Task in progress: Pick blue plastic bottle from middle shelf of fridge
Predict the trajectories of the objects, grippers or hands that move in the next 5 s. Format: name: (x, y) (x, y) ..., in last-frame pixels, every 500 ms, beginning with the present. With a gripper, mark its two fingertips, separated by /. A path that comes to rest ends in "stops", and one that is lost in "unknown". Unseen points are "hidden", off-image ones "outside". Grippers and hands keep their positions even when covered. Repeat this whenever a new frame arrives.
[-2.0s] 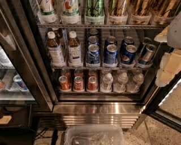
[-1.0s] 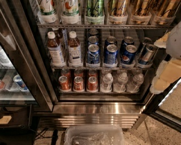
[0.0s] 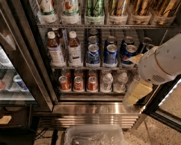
gripper with yellow fingers: (124, 104)/(129, 59) (110, 105)/(118, 61) (96, 107)/(106, 64) (85, 108)/(97, 66) (82, 108)/(96, 67) (70, 105)/(90, 68) (57, 99)/(85, 66) (56, 98)/(84, 66) (52, 94)/(82, 64) (49, 90)/(80, 62) (51, 86)/(81, 58)

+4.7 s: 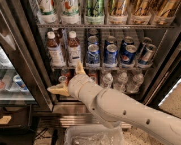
gripper with yellow fingers: (48, 89)/(79, 61) (52, 85)/(83, 56) (57, 80)/(86, 51) (54, 81)/(85, 54) (52, 81)/(85, 57) (49, 81)/(85, 59) (49, 78)/(85, 57) (51, 72)/(83, 56) (55, 67)/(82, 55) (59, 64)/(84, 53) (62, 61)/(85, 51)

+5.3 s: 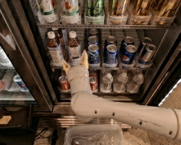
tea bottle with blue label and white cap: (75, 50) (75, 50) (75, 50) (75, 50) (75, 50) (74, 50) (74, 49) (74, 49) (73, 50) (73, 47) (72, 46)
gripper with yellow fingers: (63, 60)/(85, 50) (64, 57)/(82, 51) (63, 57)/(82, 50) (64, 55)/(83, 48) (64, 56)/(84, 49) (67, 55)/(83, 49) (67, 54)/(82, 49) (67, 54)/(82, 49) (66, 55)/(81, 50) (66, 52)/(82, 47) (65, 51)/(81, 46)

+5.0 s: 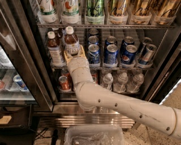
tea bottle with blue label and white cap: (72, 46) (75, 49) (78, 52) (83, 57) (92, 63) (103, 62) (116, 60) (117, 63) (117, 65) (115, 68) (109, 73)
gripper with yellow fingers: (65, 51)/(81, 46) (67, 55)/(84, 49) (69, 58)/(86, 53) (73, 63)/(91, 58) (80, 70)/(99, 65) (92, 70)/(111, 66) (105, 70)/(123, 65) (107, 73)/(124, 67) (107, 75)/(124, 68) (107, 79)/(123, 68) (102, 86)/(117, 72)

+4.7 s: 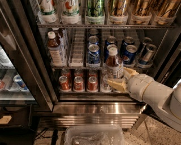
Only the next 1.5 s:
tea bottle with blue label and white cap: (115, 69) (106, 76) (98, 82) (92, 87)
gripper with yellow fingers: (107, 81)/(123, 68) (100, 89)/(114, 73) (92, 97)/(105, 79) (86, 103)/(100, 82)

